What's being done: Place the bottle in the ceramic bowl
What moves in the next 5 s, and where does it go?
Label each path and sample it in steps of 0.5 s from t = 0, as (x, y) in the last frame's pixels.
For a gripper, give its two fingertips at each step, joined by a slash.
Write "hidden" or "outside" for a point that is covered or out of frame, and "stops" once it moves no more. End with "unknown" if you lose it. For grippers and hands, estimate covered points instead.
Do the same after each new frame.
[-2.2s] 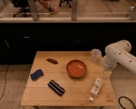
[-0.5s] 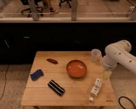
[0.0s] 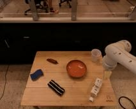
robot gripper: (99, 64)/(106, 79) (99, 64)/(106, 79) (99, 64)/(106, 79) (99, 64)/(106, 79) (99, 64)/(106, 79) (98, 65)/(106, 79) (98, 66)/(106, 80) (97, 67)/(105, 81) (97, 69)/(105, 82) (96, 70)/(104, 84) (95, 71)/(104, 85)

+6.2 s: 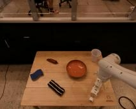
clear plastic bottle with white label: (96, 89) (95, 88) (94, 87) (93, 87) (92, 86) (92, 85) (91, 84) (90, 83) (89, 82) (88, 81) (88, 80)
robot gripper: (94, 74)/(103, 87) (93, 74)/(101, 86) (92, 74)/(100, 85) (91, 74)/(98, 83) (90, 73)/(97, 82) (90, 73)/(95, 80) (89, 73)/(94, 79) (88, 73)/(92, 78) (87, 73)/(91, 76) (86, 73)/(89, 75) (85, 72)/(88, 74)

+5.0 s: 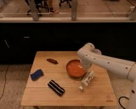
robot gripper: (85, 72)/(88, 74) (86, 72)/(88, 73) (86, 72)/(88, 73) (86, 71)/(88, 73) (86, 71)/(88, 72) (86, 70)/(88, 72) (85, 70)/(88, 72) (85, 69)/(88, 72) (84, 66)/(92, 73) (84, 63)/(95, 74) (84, 62)/(95, 74)

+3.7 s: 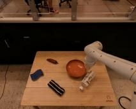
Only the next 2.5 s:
robot gripper: (85, 69)/(89, 72) (84, 65)/(93, 74) (84, 63)/(95, 74) (84, 63)/(95, 74) (84, 66)/(95, 77) (84, 69)/(96, 81)

